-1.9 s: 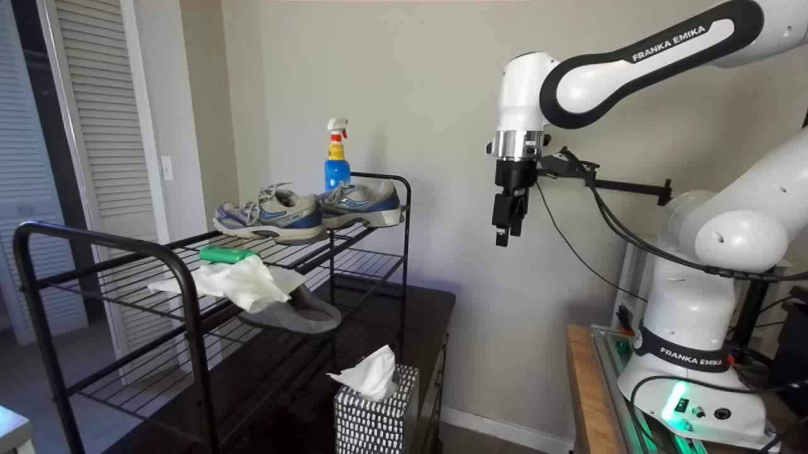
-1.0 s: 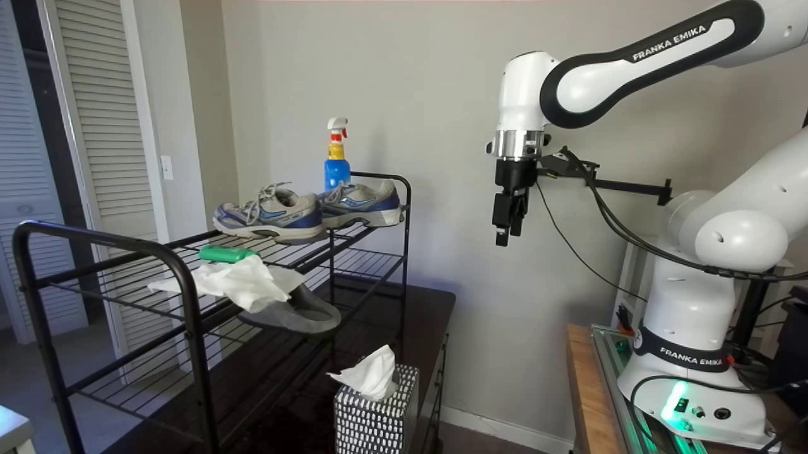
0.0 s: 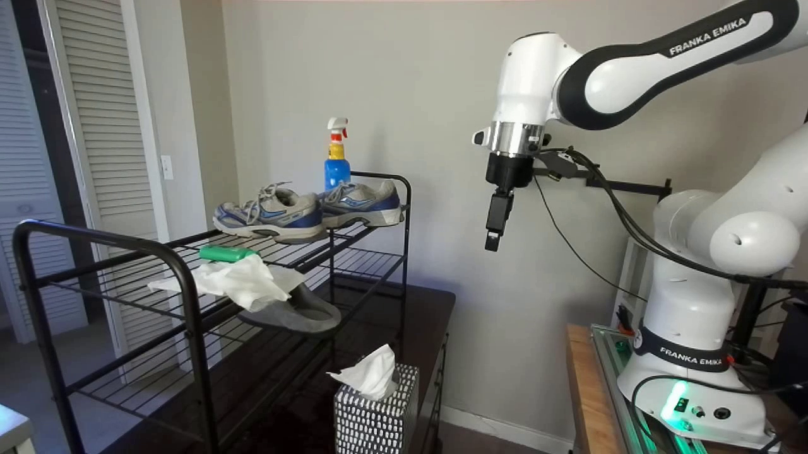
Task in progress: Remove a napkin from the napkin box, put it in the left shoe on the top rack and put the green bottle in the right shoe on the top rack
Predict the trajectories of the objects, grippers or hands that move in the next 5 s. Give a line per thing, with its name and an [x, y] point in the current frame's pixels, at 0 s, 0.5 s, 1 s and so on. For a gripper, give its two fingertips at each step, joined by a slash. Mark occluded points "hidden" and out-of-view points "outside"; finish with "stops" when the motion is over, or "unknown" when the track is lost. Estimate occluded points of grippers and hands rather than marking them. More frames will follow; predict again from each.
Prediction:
white napkin: [367, 375] [367, 375] [367, 375] [367, 375] [367, 375] [367, 373] [367, 372] [366, 369] [365, 340] [357, 306] [339, 235]
gripper: [496, 235]/[490, 249] [467, 242]/[469, 262] [443, 259]/[449, 284] [430, 292]/[444, 326] [406, 315]/[417, 358] [382, 329]/[389, 375] [363, 340]/[364, 369] [363, 353]/[363, 358] [369, 331]/[369, 332] [351, 256]/[351, 256] [339, 191]/[339, 191]

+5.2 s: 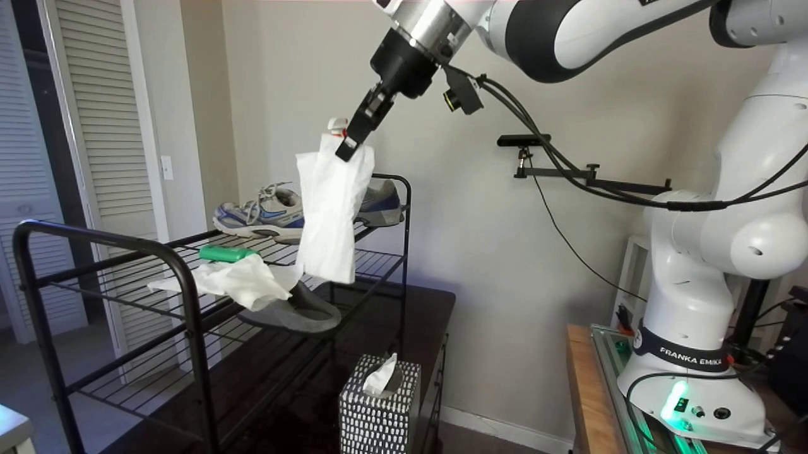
white napkin: [332, 207] [347, 157] [352, 148] [346, 143] [315, 119] [293, 121] [288, 134] [291, 149] [294, 163] [292, 171] [289, 177]
gripper: [341, 153]/[341, 153] [354, 109]/[354, 109] [357, 97]/[356, 97] [356, 97]/[356, 97] [324, 69]/[324, 69] [297, 71]/[297, 71] [290, 100]/[290, 100] [285, 116]/[285, 116] [314, 138]/[314, 138] [310, 149]/[310, 150] [305, 171]/[305, 172]

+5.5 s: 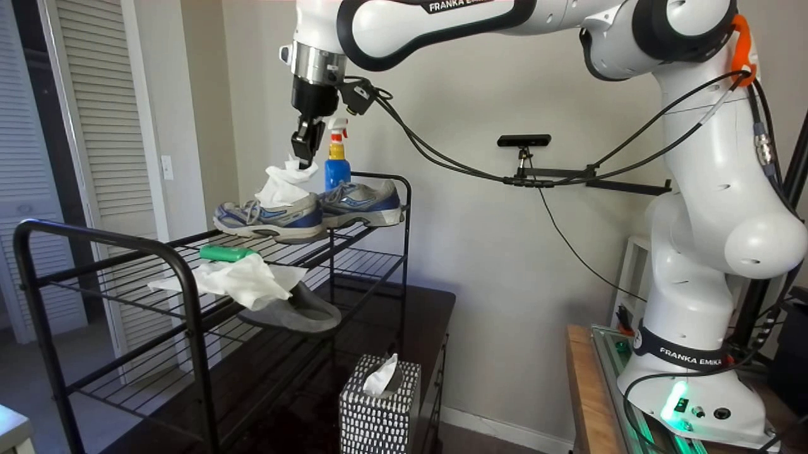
grey and blue sneaker: [270, 217] [270, 217] [271, 217] [272, 217] [272, 218] [273, 218] [274, 218] [276, 218] [279, 219] [283, 219] [287, 220]
gripper: [304, 172]/[304, 172] [322, 199]/[322, 200] [318, 196]/[318, 196] [312, 184]/[312, 184] [310, 192]/[310, 192] [300, 195]/[300, 195] [306, 211]/[305, 211] [302, 211]/[301, 211] [300, 222]/[300, 222] [304, 215]/[299, 220] [308, 207]/[299, 217]

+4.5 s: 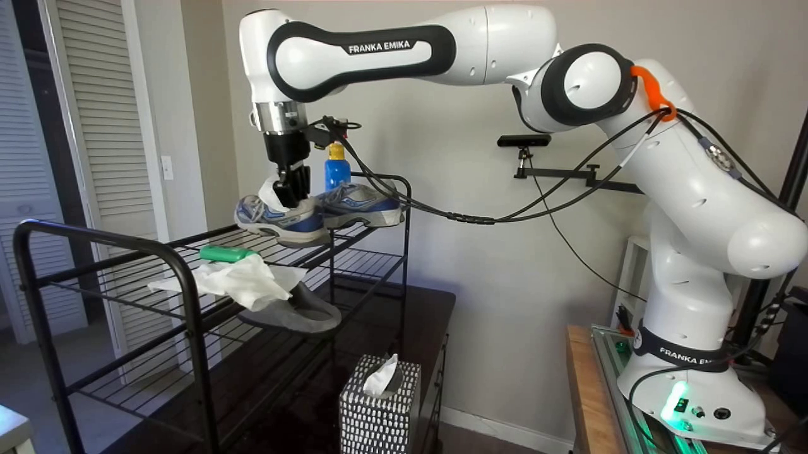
white napkin: [276, 194] [278, 194] [280, 194] [281, 194] [283, 194] [286, 190] [286, 186] [290, 194] [293, 200] [294, 197] [293, 188]
gripper: [303, 216]/[300, 221] [308, 207]/[299, 217] [308, 207]/[306, 210] [313, 201]/[308, 206] [311, 189]/[305, 195] [303, 178]/[303, 178] [307, 171]/[307, 171] [307, 207]/[306, 207] [316, 223]/[316, 223] [316, 219]/[315, 221] [315, 198]/[307, 206]

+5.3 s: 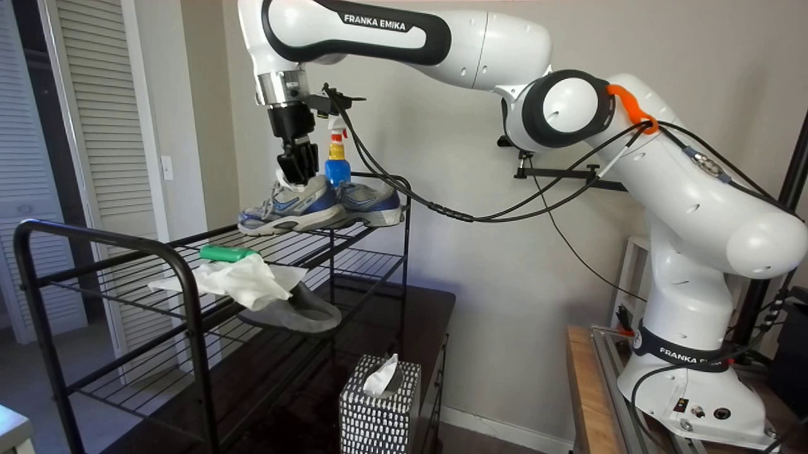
gripper: [314, 194]/[308, 199] [310, 194]/[310, 194] [313, 179]/[306, 184] [306, 156]/[294, 163] [290, 146]/[281, 151] [287, 150]/[276, 156] [272, 167]/[251, 175] [258, 200]/[226, 218] [262, 227]/[230, 251] [263, 237]/[233, 259] [255, 251]/[242, 262]

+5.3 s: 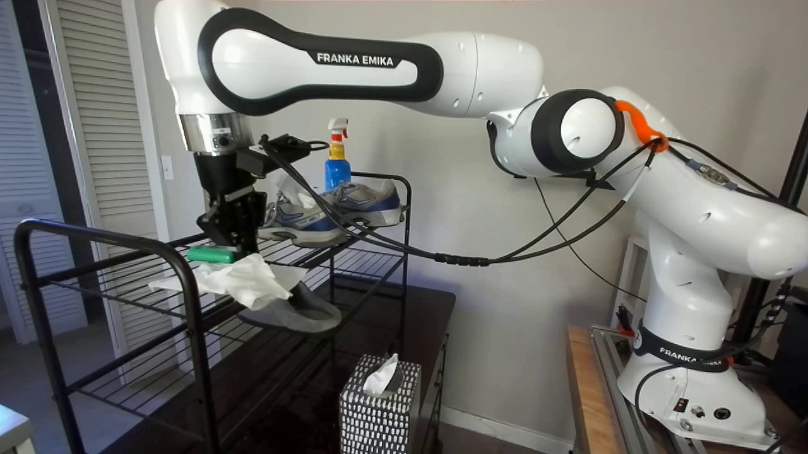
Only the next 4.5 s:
small green bottle: [216, 255] [217, 217] [252, 140] [286, 125] [307, 120] [311, 130] [324, 126] [339, 119] [360, 103] [376, 108]
gripper: [253, 254]/[244, 260] [246, 214]/[238, 219] [287, 138]/[284, 143] [315, 115]/[316, 122] [332, 100]/[336, 107] [323, 115]/[329, 120] [328, 105]/[335, 111] [345, 97]/[352, 101] [360, 78]/[369, 79] [378, 84]/[386, 83]

